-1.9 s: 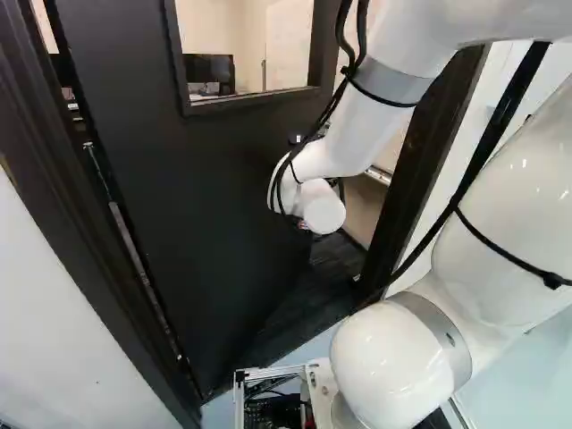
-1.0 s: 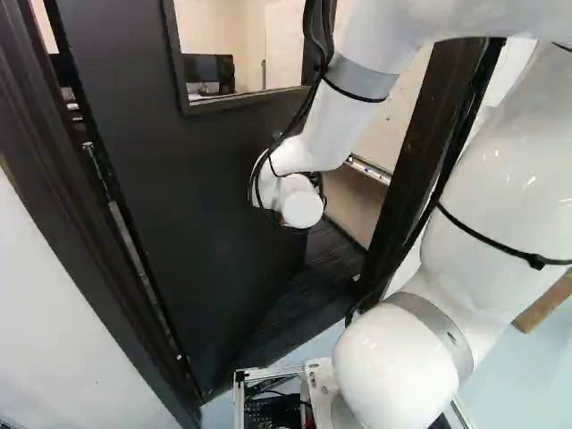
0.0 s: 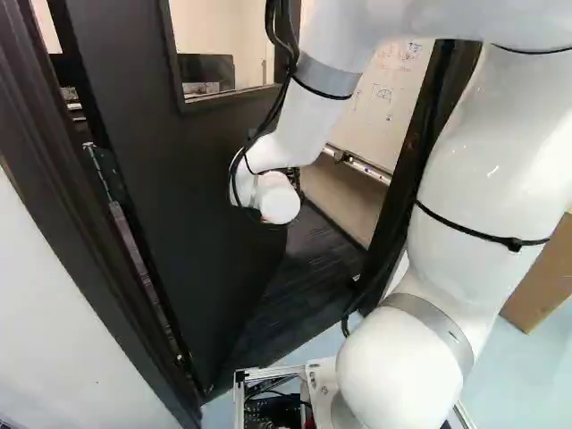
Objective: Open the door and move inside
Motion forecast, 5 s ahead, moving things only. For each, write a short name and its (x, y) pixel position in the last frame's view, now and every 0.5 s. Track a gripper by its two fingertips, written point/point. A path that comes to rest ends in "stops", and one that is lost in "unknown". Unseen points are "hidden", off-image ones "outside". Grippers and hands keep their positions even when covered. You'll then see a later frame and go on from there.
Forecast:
black door with window: (187, 156) (181, 154) (175, 153) (169, 151) (164, 150) (159, 150) (153, 149) (148, 149) (141, 149) (134, 150) (128, 151)
robot's right gripper: (249, 162)/(285, 169) (239, 160)/(275, 166) (228, 157)/(265, 162) (220, 157)/(257, 161) (211, 157)/(249, 160) (205, 154)/(243, 157) (199, 151)/(236, 152) (188, 149)/(226, 148) (177, 149)/(216, 145) (172, 149)/(212, 144) (164, 150)/(203, 144)

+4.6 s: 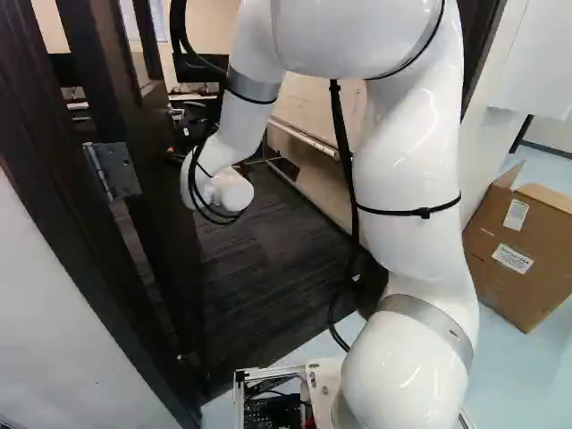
black door with window: (133, 150) (127, 151) (121, 153) (114, 154) stops
robot's right gripper: (171, 149)/(210, 144) (162, 151)/(202, 144) (153, 154)/(193, 144) (150, 154)/(191, 144) (167, 152)/(207, 144) (186, 150)/(225, 144) (196, 150)/(233, 144) (209, 152)/(246, 147) (236, 159)/(272, 154) (267, 173)/(304, 169) (287, 186)/(325, 184)

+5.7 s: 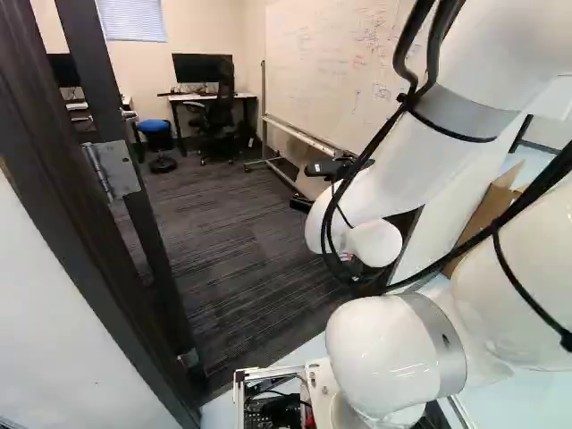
black door with window: (113, 155) (113, 155) (106, 161) (99, 168) (92, 174) (91, 183) (95, 191) (99, 199) (98, 208) (87, 217) (76, 225)

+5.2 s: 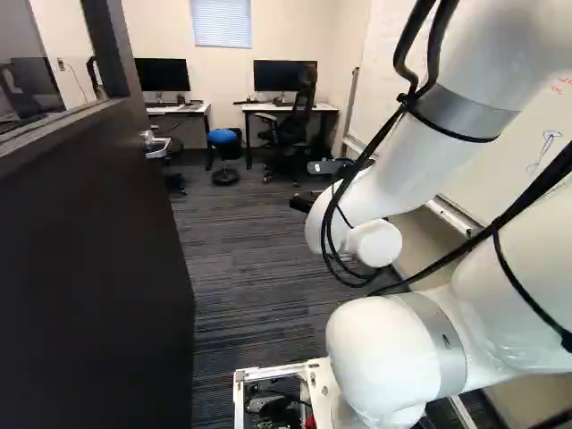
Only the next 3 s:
black door with window: (71, 229) (47, 250) (18, 279) (4, 322) (4, 366) (4, 404) (4, 417)

